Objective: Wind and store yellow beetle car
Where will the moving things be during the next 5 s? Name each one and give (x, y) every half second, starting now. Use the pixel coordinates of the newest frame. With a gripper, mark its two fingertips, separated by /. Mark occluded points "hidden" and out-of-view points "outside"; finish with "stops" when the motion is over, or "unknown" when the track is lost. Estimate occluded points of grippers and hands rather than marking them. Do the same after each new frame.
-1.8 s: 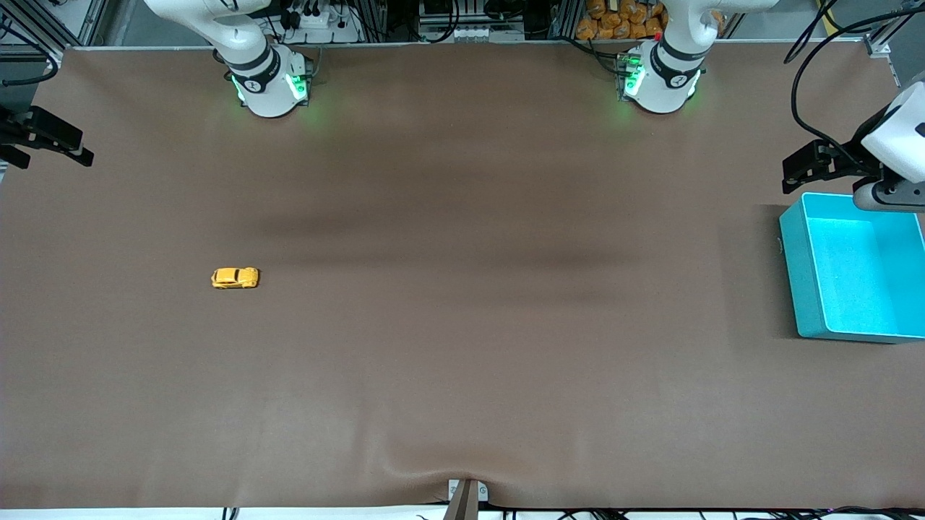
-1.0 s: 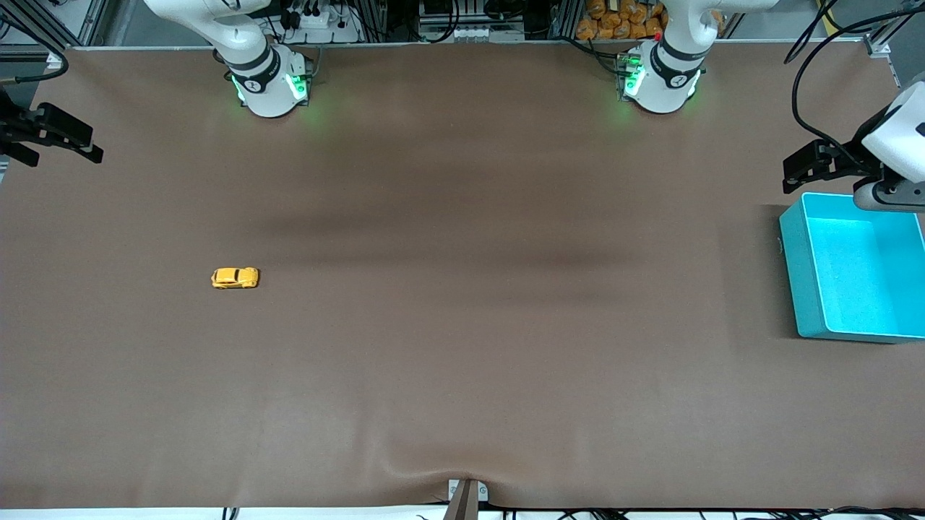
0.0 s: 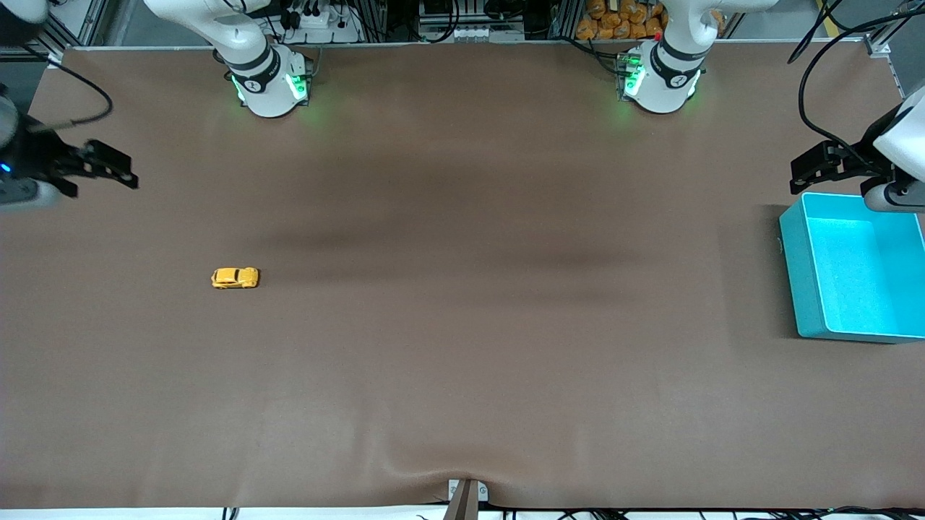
robot's left gripper: (794, 189)/(858, 192) (795, 190)/(859, 192) (795, 190)/(859, 192) (795, 190)/(859, 192) (798, 190)/(862, 192) (812, 191)/(875, 191) stops
robot's right gripper: (80, 193)/(135, 184) (143, 243)/(187, 221) (169, 264)/(201, 231) (190, 286)/(206, 248) (209, 288)/(218, 250) (221, 289)/(228, 253) (224, 290)/(230, 258) (230, 285)/(233, 266) (231, 284)/(234, 268) (227, 285)/(229, 268) (217, 285)/(218, 268)

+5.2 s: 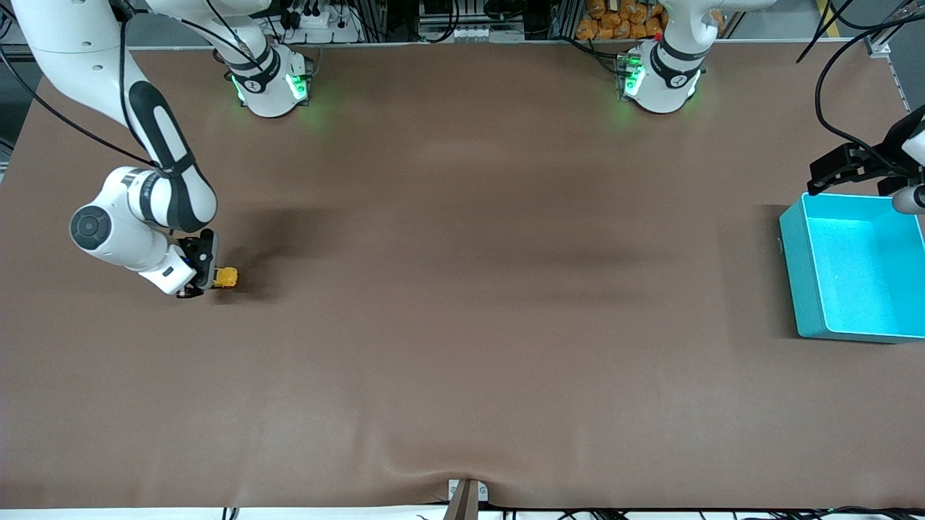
yellow beetle toy car: (214, 277) (202, 279) (187, 279) (176, 279) (164, 279) (155, 279) (147, 279) (139, 280) (134, 280) (133, 280) (244, 277)
robot's right gripper: (209, 285)/(211, 268) (197, 286)/(199, 269) (180, 286)/(183, 269) (169, 286)/(172, 269) (158, 286)/(161, 269) (149, 286)/(152, 270) (140, 287)/(143, 270) (133, 287)/(136, 271) (124, 288)/(127, 271) (121, 289)/(124, 270) (103, 305)/(109, 267)

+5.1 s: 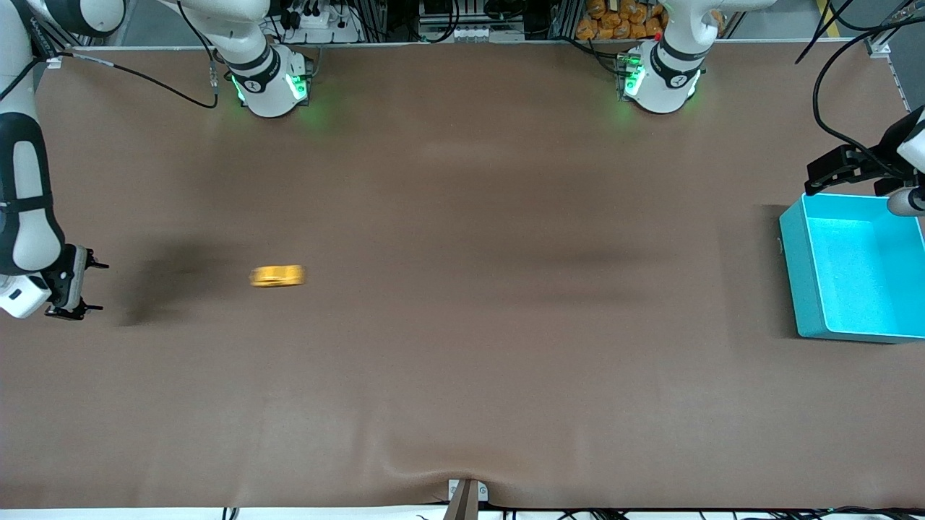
yellow beetle toy car: (277, 276) (552, 253) (725, 225) (750, 215) stops
robot's left gripper: (808, 191)/(871, 191) (808, 191)/(871, 191) (808, 191)/(870, 191) (797, 194)/(856, 192) (771, 223)/(813, 201) (760, 238)/(784, 205) (757, 238)/(771, 204) (768, 242)/(775, 208) (754, 234)/(761, 201) stops
robot's right gripper: (99, 306)/(104, 268) (94, 309)/(101, 270) (92, 308)/(99, 269) (92, 308)/(99, 269) (84, 320)/(100, 279) (62, 336)/(93, 295) (66, 344)/(103, 300) (43, 317)/(89, 274) (33, 258)/(86, 223) (34, 205)/(92, 184) (45, 178)/(104, 169)

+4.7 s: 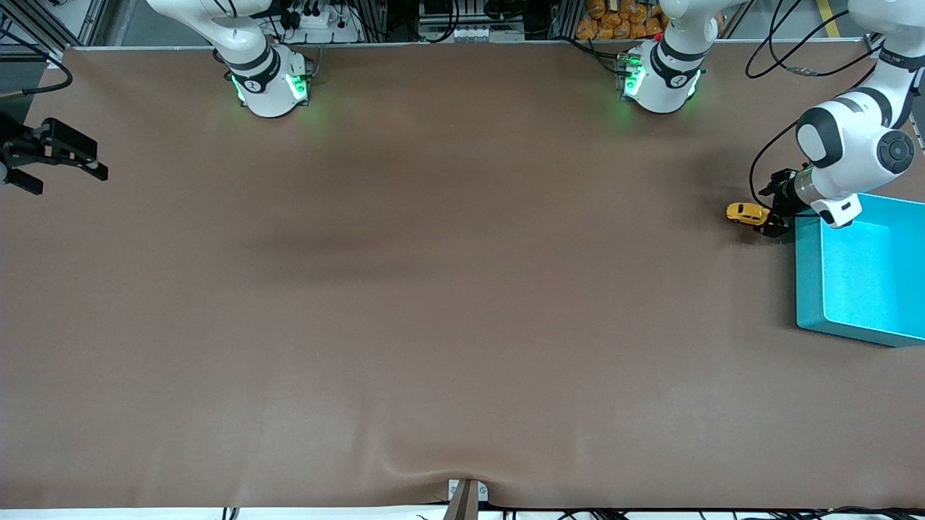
yellow beetle toy car: (750, 215) (750, 214) (751, 219) (771, 223) (833, 222) (878, 229) (875, 251) (865, 260) stops
robot's left gripper: (756, 229)/(760, 197) (754, 225)/(757, 200) (754, 227)/(756, 212) (767, 233)/(772, 217) (838, 224)/(854, 214) (875, 236)/(897, 233) (864, 254)/(886, 253) (850, 265)/(871, 266) (857, 261)/(877, 261) (846, 264)/(883, 263) (868, 272)/(917, 269)
robot's right gripper: (45, 188)/(104, 174) (47, 172)/(105, 167) (33, 167)/(90, 164) (31, 167)/(89, 162) (40, 164)/(97, 159) (32, 163)/(91, 158) (41, 165)/(100, 158) (62, 168)/(121, 158) (71, 168)/(130, 157) (71, 173)/(130, 163) (68, 174)/(126, 164)

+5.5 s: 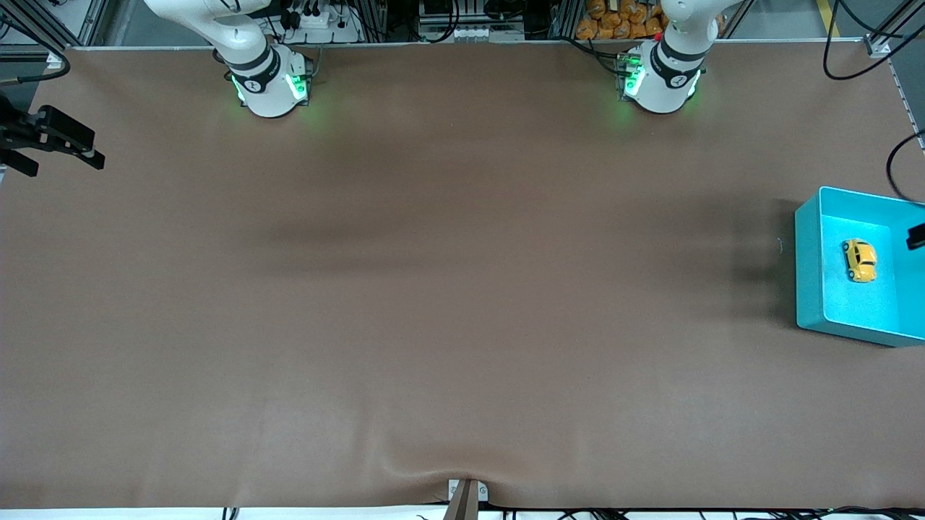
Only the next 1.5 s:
robot's left gripper: (909, 247)/outside (924, 208)/outside (858, 172)/outside (836, 151)/(904, 160)

